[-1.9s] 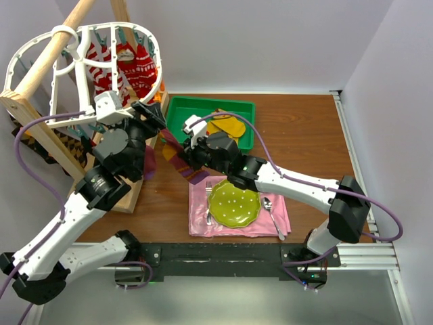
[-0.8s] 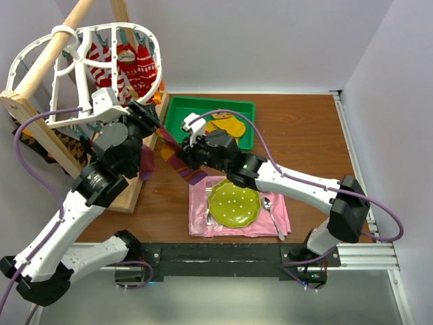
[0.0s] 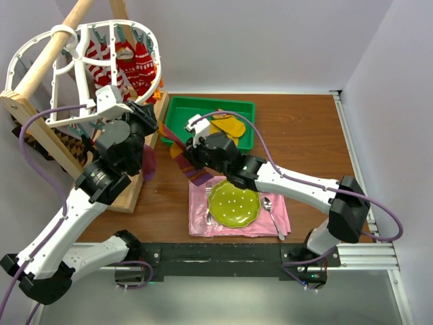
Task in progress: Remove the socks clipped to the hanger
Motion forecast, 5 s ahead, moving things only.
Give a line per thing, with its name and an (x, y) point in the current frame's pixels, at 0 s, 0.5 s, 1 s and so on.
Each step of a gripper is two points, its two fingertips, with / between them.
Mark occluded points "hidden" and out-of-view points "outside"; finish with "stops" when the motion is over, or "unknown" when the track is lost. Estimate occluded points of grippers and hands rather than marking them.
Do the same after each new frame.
maroon purple striped sock: (187, 157) (196, 160) (202, 147) (205, 117) (197, 123) (194, 127) stops
maroon purple striped sock: (142, 152) (141, 153) (149, 146) (141, 148) (142, 152) (142, 149) (142, 147) (141, 148) (143, 147) (152, 141) (159, 135)
robot's left gripper: (144, 106)/(149, 103) (142, 107)/(155, 102) (151, 113)/(171, 111) (174, 130)/(192, 135) (179, 136)/(196, 144) (176, 131)/(193, 140) (170, 124)/(187, 134) (166, 114)/(183, 126) (166, 115)/(184, 127) (162, 116)/(179, 127) (156, 123)/(173, 130)
robot's right gripper: (184, 153)/(184, 153) (195, 153)/(195, 153) (202, 136)/(202, 136) (207, 95)/(207, 95) (191, 132)/(204, 127) (192, 120)/(208, 114) (160, 161)/(173, 147) (139, 156)/(152, 138) (132, 162)/(147, 145) (156, 145)/(156, 145) (166, 136)/(166, 136)

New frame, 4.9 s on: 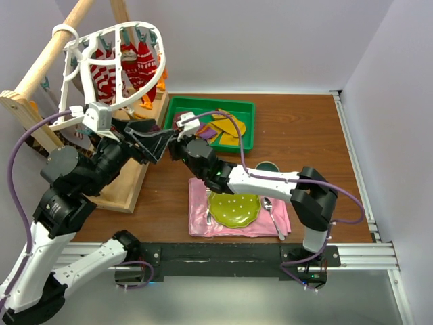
maroon purple striped sock: (158, 135) (163, 133) (168, 131) (167, 136) (165, 142) (164, 143) (164, 144) (166, 145) stops
robot's left gripper: (155, 120)/(173, 128) (161, 135)/(178, 140) (166, 154)/(182, 155) (156, 154)/(174, 152) (159, 150)/(178, 147) (166, 144)/(170, 143) (168, 143)/(168, 143) (170, 144)/(170, 144) (174, 147)/(174, 147) (176, 148)/(176, 148) (172, 150)/(177, 150)
robot's right gripper: (166, 137)/(166, 137) (177, 130)/(177, 130) (180, 136)/(180, 136) (178, 149)/(178, 149) (175, 157)/(175, 157) (171, 162)/(171, 162) (176, 160)/(181, 152) (171, 134)/(180, 123) (168, 130)/(175, 117) (165, 140)/(167, 128) (166, 135)/(166, 135)

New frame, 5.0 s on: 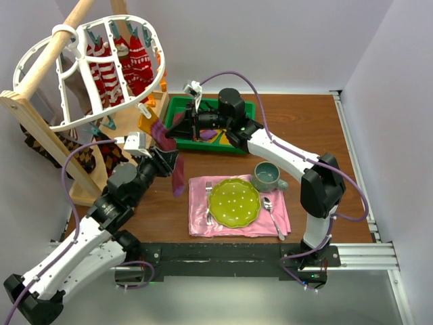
maroon purple striped sock: (166, 148) (167, 146) (168, 144) (168, 140) (169, 138) (170, 140) stops
black red orange argyle sock: (112, 156) (111, 156) (110, 156) (110, 156) (110, 156) (111, 155) (113, 155) (118, 151) stops
robot's left gripper: (170, 150)/(176, 150) (145, 136)/(159, 134) (137, 124)/(156, 121) (137, 123)/(158, 122) (141, 132)/(160, 131) (137, 123)/(159, 122) (136, 108)/(158, 107) (139, 99)/(158, 100) (146, 98)/(157, 99) (149, 100)/(150, 100) (138, 100)/(151, 99)

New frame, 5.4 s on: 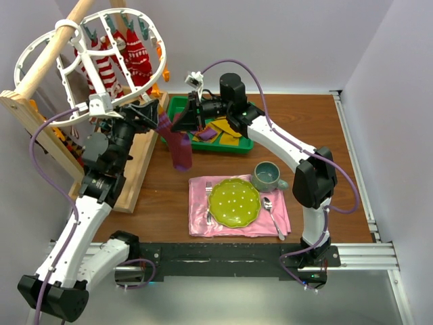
maroon purple striped sock: (174, 138) (173, 137) (172, 136) (174, 135) (180, 134) (180, 135) (179, 139) (177, 142) (177, 143) (181, 153) (185, 146)
robot's left gripper: (138, 101)/(155, 99) (142, 96)/(153, 94) (145, 93)/(148, 93) (145, 95)/(148, 95) (145, 96)/(148, 96) (138, 98)/(154, 96) (141, 100)/(158, 97) (148, 95)/(151, 95) (147, 95)/(150, 95) (143, 95)/(146, 94) (140, 95)/(150, 94)
robot's right gripper: (171, 129)/(171, 129) (171, 130)/(171, 130) (171, 132)/(171, 132) (178, 134)/(178, 134) (182, 129)/(182, 129) (181, 130)/(181, 130) (179, 136)/(179, 136) (175, 142)/(175, 142) (176, 142)/(176, 142) (182, 148)/(182, 148) (185, 142)/(185, 142)

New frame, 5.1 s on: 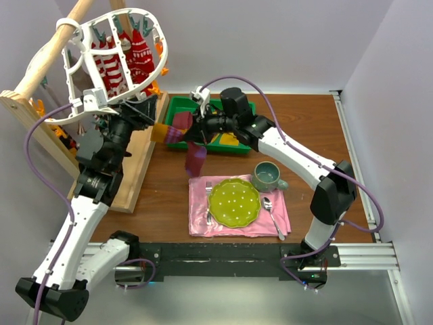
maroon purple striped sock: (186, 144) (189, 127) (203, 96) (217, 118) (220, 123) stops
black red orange argyle sock: (116, 149) (125, 152) (118, 153) (119, 154) (118, 154) (118, 154) (119, 157) (120, 153) (129, 147) (157, 116) (171, 116)
robot's left gripper: (139, 96)/(154, 95) (154, 106)/(172, 111) (169, 122)/(184, 131) (174, 134)/(188, 145) (176, 134)/(189, 146) (173, 121)/(186, 136) (149, 100)/(165, 115) (136, 102)/(154, 113) (129, 117)/(149, 127) (136, 136)/(155, 141) (136, 147)/(151, 146)
robot's right gripper: (183, 137)/(183, 137) (187, 115)/(187, 115) (201, 88)/(201, 88) (202, 112)/(218, 107) (195, 113)/(213, 105) (155, 152)/(168, 139) (120, 161)/(132, 145) (116, 152)/(127, 140) (133, 142)/(133, 142) (162, 111)/(162, 111) (180, 113)/(180, 113)

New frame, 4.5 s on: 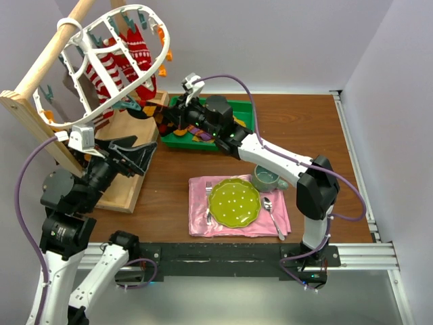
black red orange argyle sock: (156, 116) (171, 116) (173, 118) (171, 118) (168, 122) (166, 126) (162, 129) (159, 130) (158, 130) stops
robot's left gripper: (136, 136)/(155, 141) (136, 147)/(151, 146) (135, 142)/(149, 139) (136, 135)/(149, 134) (136, 125)/(148, 119) (134, 112)/(146, 104) (134, 106)/(144, 98) (130, 104)/(138, 96) (127, 105)/(137, 98) (123, 111)/(134, 102) (127, 106)/(135, 98)
robot's right gripper: (162, 111)/(162, 111) (180, 113)/(180, 113) (181, 117)/(181, 117) (181, 122)/(181, 122) (180, 125)/(180, 125) (176, 128)/(176, 128) (172, 131)/(172, 131) stops

